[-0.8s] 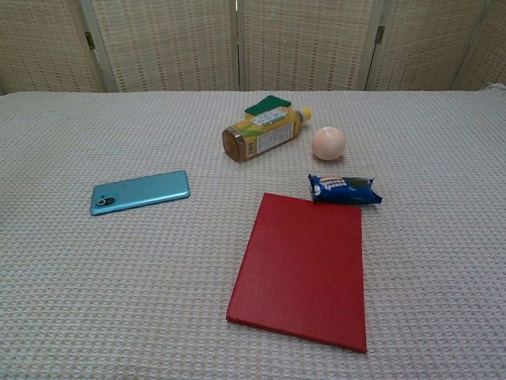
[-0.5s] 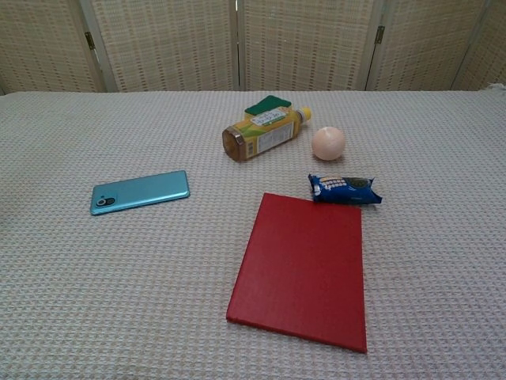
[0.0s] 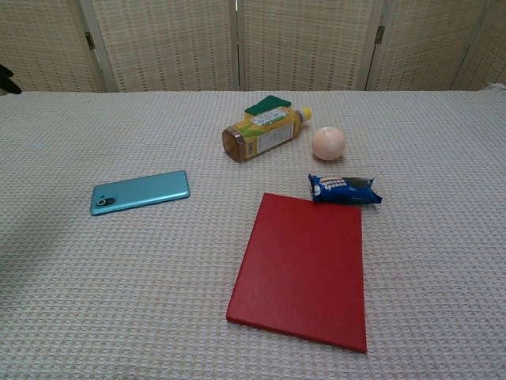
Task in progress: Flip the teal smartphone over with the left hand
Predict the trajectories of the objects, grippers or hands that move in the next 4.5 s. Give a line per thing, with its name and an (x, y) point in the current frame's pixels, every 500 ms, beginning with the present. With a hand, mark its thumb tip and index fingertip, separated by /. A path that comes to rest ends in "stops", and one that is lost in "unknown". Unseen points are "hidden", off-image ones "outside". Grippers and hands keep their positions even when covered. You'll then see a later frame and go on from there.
teal smartphone: (141, 192) (141, 192) (141, 192) (141, 192) (141, 192) (139, 193) (139, 186) (125, 191) (122, 201) (122, 203)
robot hand: (0, 131)/(19, 92) (84, 176)/(108, 130) (136, 207)/(161, 160) (139, 212)/(159, 171) (142, 212)/(157, 173) (142, 210)/(154, 177) (139, 200)/(152, 175) (129, 184)/(142, 172) (126, 165)/(145, 141) (73, 139)/(86, 89)

